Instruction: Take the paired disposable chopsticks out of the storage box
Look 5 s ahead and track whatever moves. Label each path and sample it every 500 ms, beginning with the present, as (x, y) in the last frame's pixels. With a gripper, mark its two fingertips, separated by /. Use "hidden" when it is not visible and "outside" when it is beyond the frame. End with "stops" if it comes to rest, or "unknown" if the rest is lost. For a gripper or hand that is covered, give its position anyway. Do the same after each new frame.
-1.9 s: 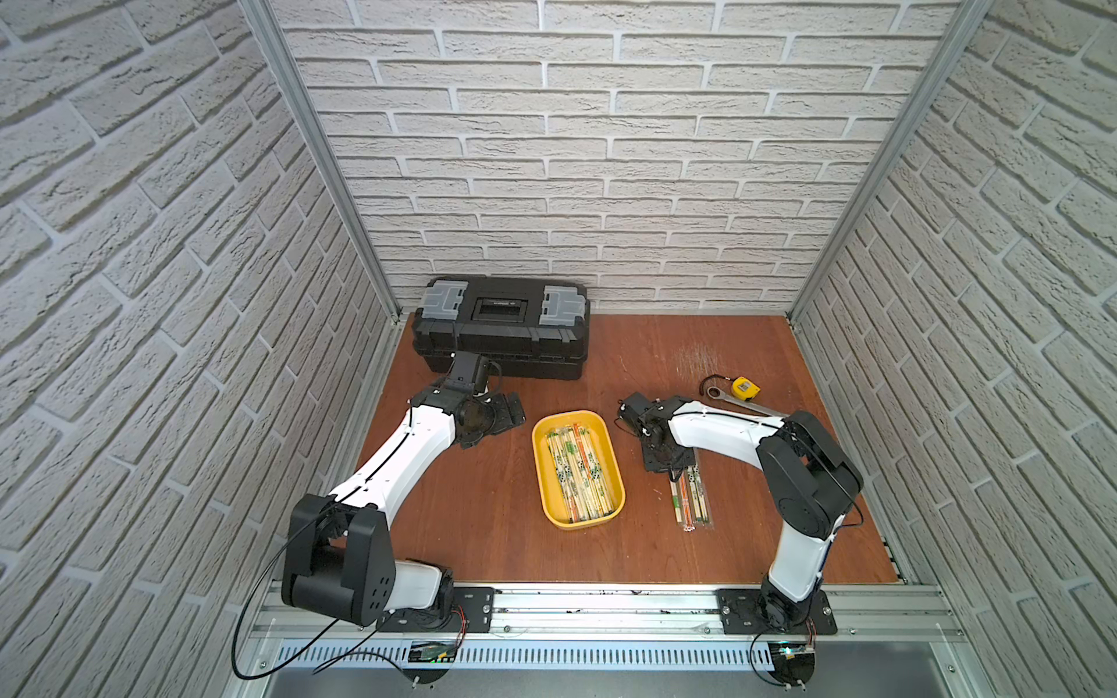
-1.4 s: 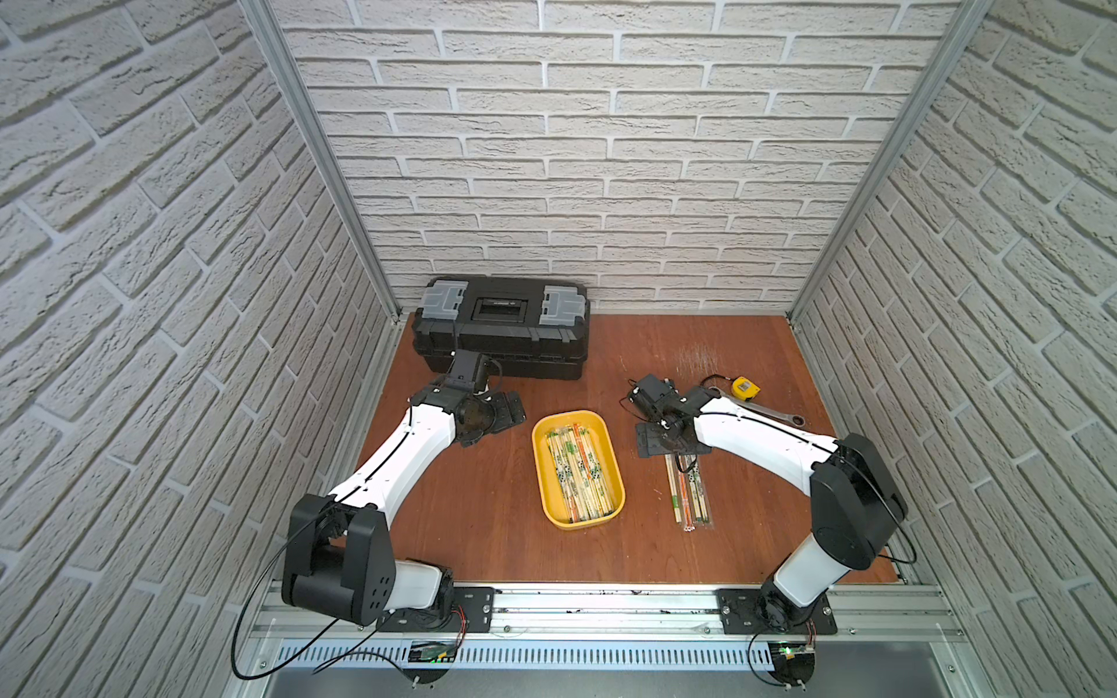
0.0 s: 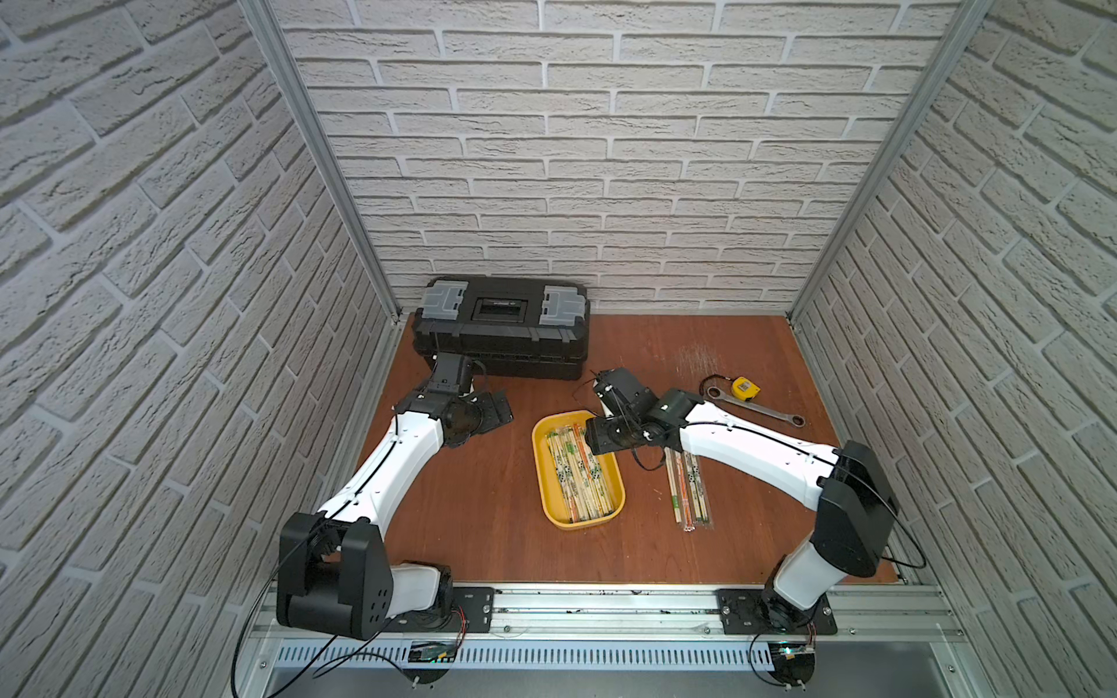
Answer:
wrapped chopstick pair: (578, 473) (578, 473) (578, 473) (578, 473) (578, 473) (578, 473) (575, 466) (581, 445) (599, 433) (646, 465) (658, 476)
robot's right gripper: (587, 439)/(613, 434) (559, 467)/(570, 464) (562, 477)/(570, 474) (563, 475)/(572, 472) (564, 475)/(573, 472) (566, 475)/(569, 473) (564, 474)/(566, 473) (560, 456)/(562, 455) (599, 427)/(602, 427) (642, 452)/(644, 452) (652, 464)/(654, 463)

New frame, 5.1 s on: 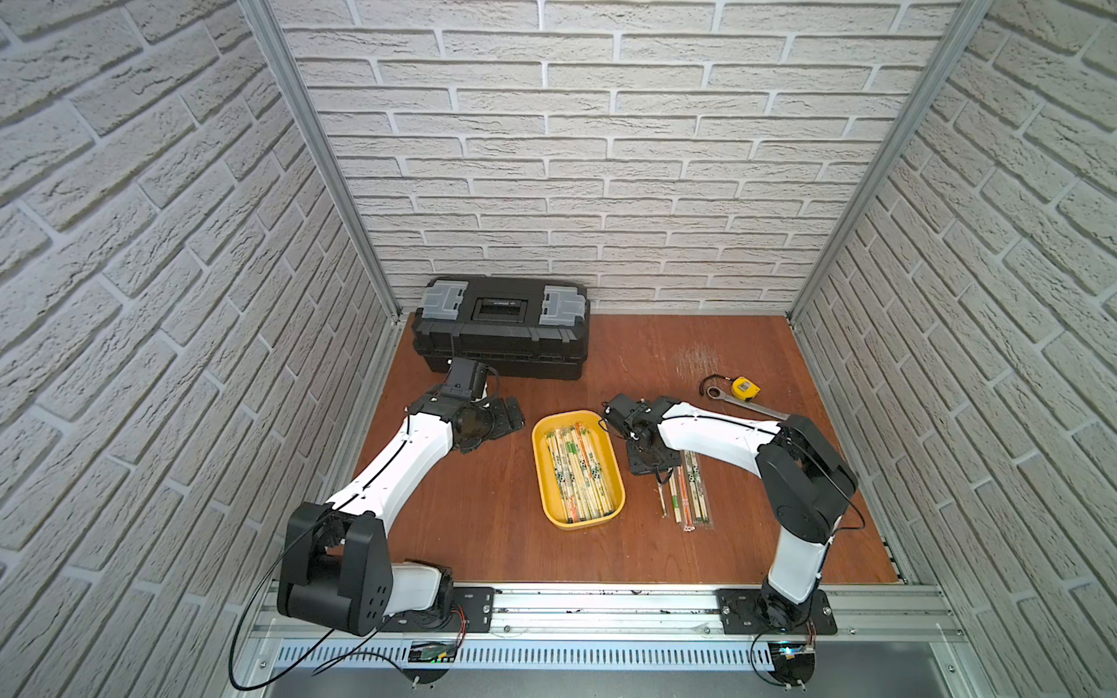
robot's left gripper: (486, 436)/(524, 419) (486, 437)/(524, 420) (486, 437)/(524, 420) (484, 437)/(522, 420) (465, 442)/(502, 422) stops
robot's right gripper: (654, 465)/(656, 465) (660, 470)/(662, 470) (658, 470)/(669, 469) (644, 447)/(657, 447) (583, 446)/(594, 444) (566, 477)/(574, 474) stops

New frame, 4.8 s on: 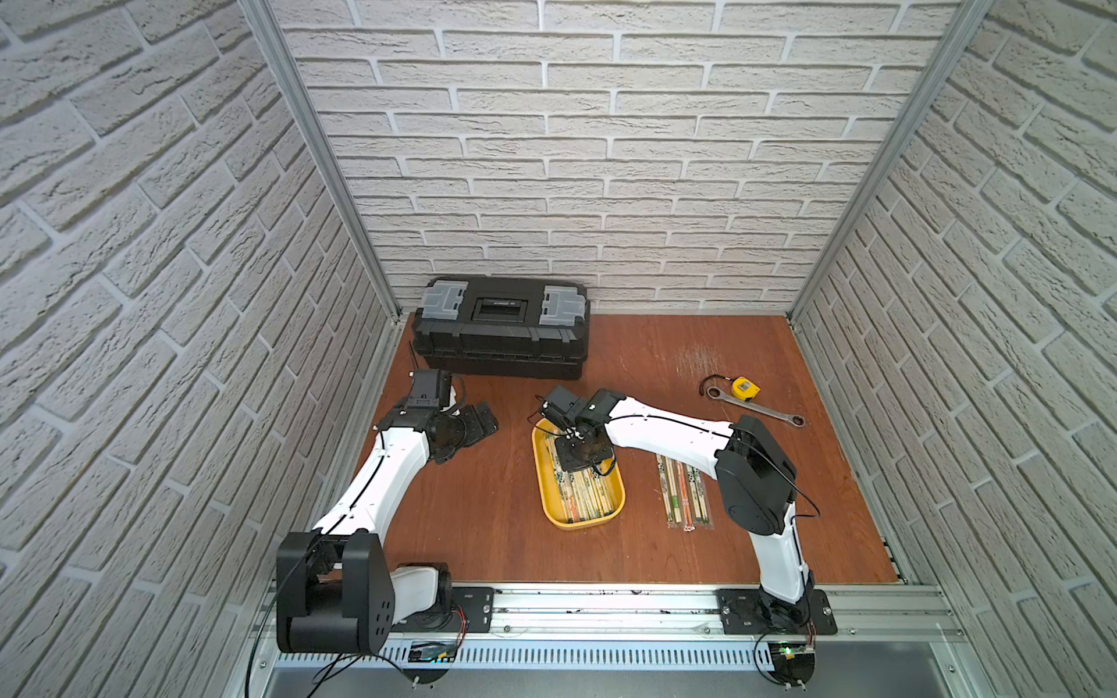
wrapped chopstick pair: (574, 469) (574, 469) (573, 467) (573, 455) (587, 440) (624, 453) (656, 470) (657, 480) stops
robot's left gripper: (460, 445)/(496, 423) (460, 444)/(497, 423) (461, 444)/(497, 422) (461, 444)/(497, 422) (467, 443)/(502, 422) (484, 442)/(521, 424) stops
robot's right gripper: (572, 464)/(580, 462) (569, 472)/(577, 470) (571, 471)/(574, 470) (571, 457)/(574, 456) (581, 444)/(584, 444) (626, 431)/(629, 431) (651, 456)/(654, 455) (649, 467)/(652, 467) stops

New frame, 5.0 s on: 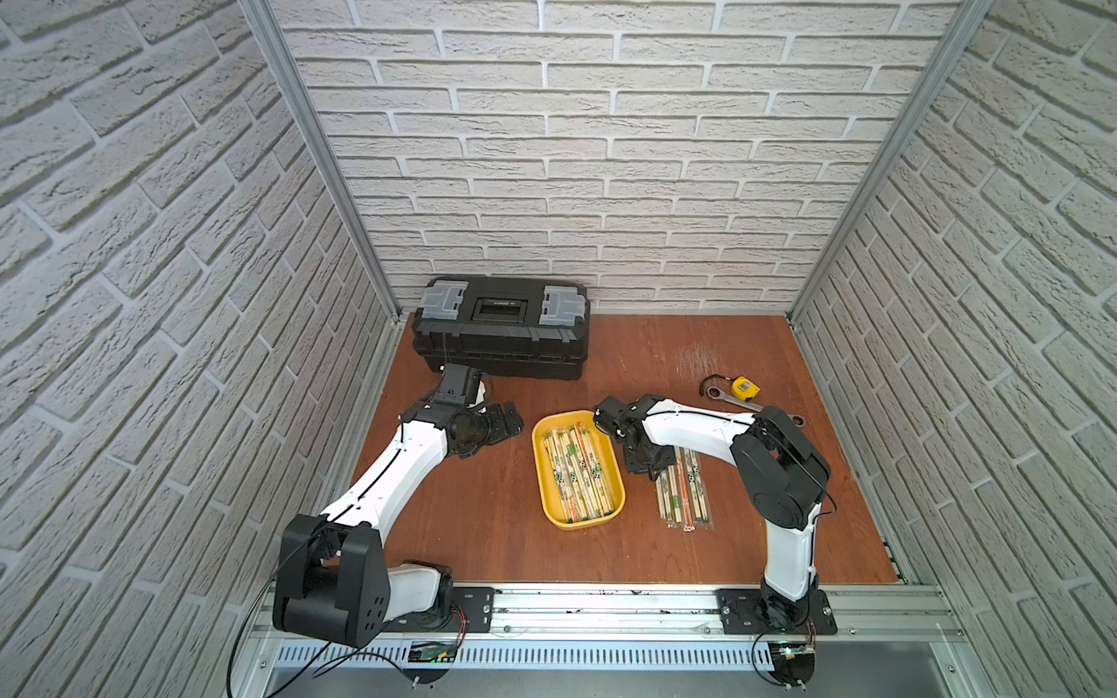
robot's left gripper: (486, 442)/(523, 425) (486, 441)/(523, 425) (480, 441)/(518, 423) (465, 440)/(502, 420) stops
robot's right gripper: (653, 464)/(660, 463) (648, 459)/(659, 458) (619, 438)/(633, 437) (582, 453)/(592, 450) (567, 474)/(577, 471) (568, 478)/(577, 475) (570, 477)/(575, 475) (565, 465)/(571, 463) (566, 477)/(575, 474) stops

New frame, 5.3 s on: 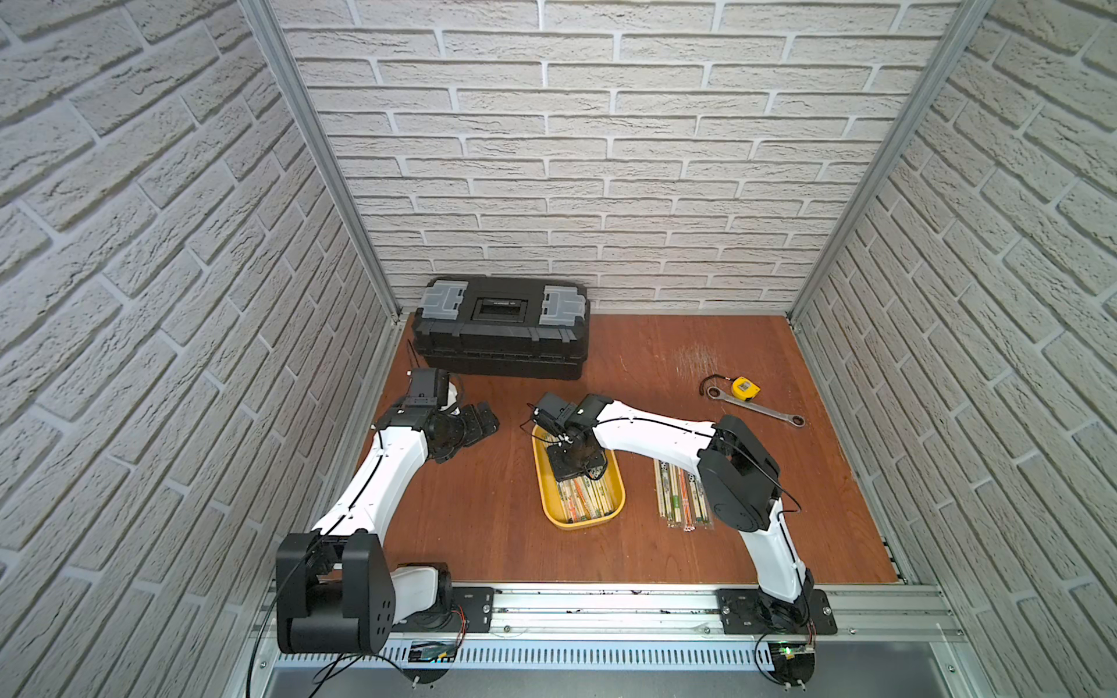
wrapped chopstick pair: (567, 466) (574, 435) (629, 450) (640, 469) (646, 476) stops
robot's left gripper: (462, 444)/(498, 423) (463, 445)/(498, 423) (478, 445)/(515, 426) (482, 444)/(519, 426) (482, 444)/(519, 426) (482, 444)/(520, 426) (483, 443)/(520, 425) (481, 443)/(519, 426) (467, 444)/(504, 425) stops
robot's right gripper: (568, 474)/(570, 473) (575, 442)/(577, 442) (631, 443)/(634, 443) (636, 462)/(639, 462) (644, 470)/(646, 470) (647, 470)/(649, 470) (646, 469)/(656, 469) (634, 446)/(643, 446) (587, 448)/(596, 447) (579, 467)/(586, 465) (578, 466)/(585, 465)

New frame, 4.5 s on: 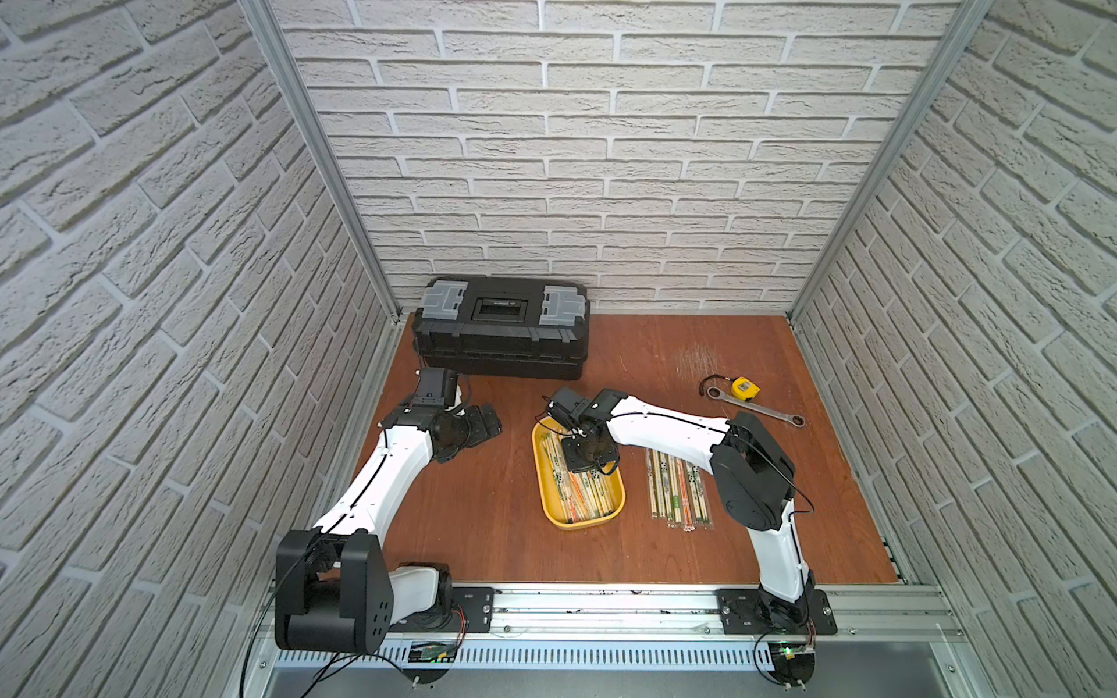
wrapped chopstick pair: (583, 471) (583, 471) (583, 471) (582, 470) (579, 464) (579, 457) (628, 448) (635, 461) (641, 474) stops
robot's right gripper: (579, 467)/(586, 465) (578, 466)/(585, 465) (577, 471)/(584, 470) (578, 472)/(583, 471) (575, 465)/(579, 464) (576, 453)/(579, 453) (623, 435)/(627, 435) (634, 460)/(637, 459) stops

